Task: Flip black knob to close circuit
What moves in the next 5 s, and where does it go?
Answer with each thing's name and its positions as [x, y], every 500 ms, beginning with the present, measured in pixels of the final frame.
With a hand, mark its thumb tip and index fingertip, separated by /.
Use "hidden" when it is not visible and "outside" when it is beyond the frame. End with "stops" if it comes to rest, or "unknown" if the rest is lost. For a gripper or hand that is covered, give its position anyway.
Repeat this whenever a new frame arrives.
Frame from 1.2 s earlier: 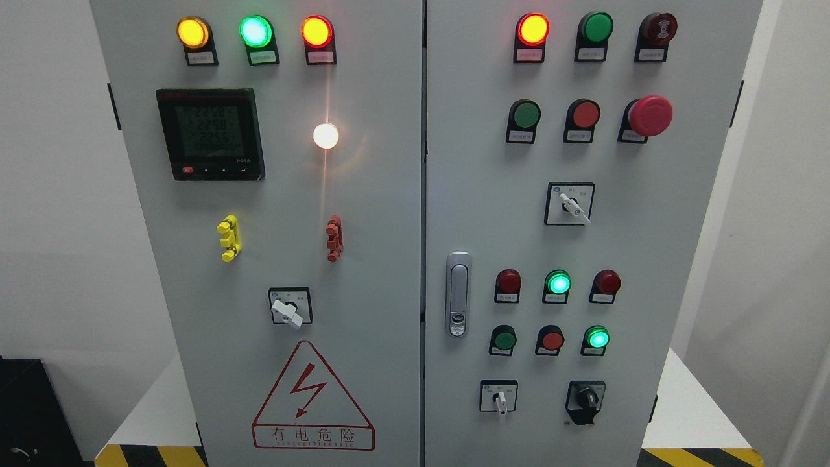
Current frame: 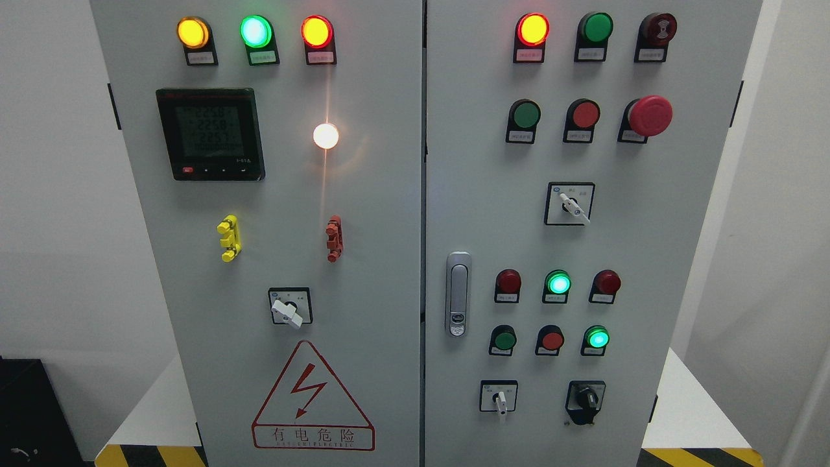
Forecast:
five-fingered robot hand: outside outside outside outside outside outside [552, 451]/[602, 449] [560, 429]/[610, 428] [571, 415]/[622, 416] [575, 416]/[627, 416] [581, 418]/[633, 417]

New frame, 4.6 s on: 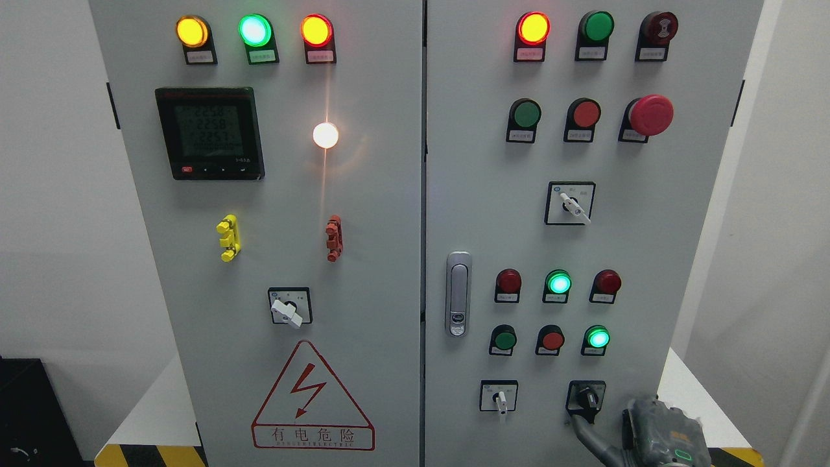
five-fingered robot hand: [576, 416]/[628, 416] [583, 419]/[634, 418] [590, 421]/[641, 419] [593, 418]/[643, 415] [591, 415]/[641, 412] [582, 413]/[635, 414] [576, 417]/[625, 429] [569, 422]/[614, 445] [573, 427]/[604, 438] [588, 432]/[606, 421] [600, 437]/[619, 414]

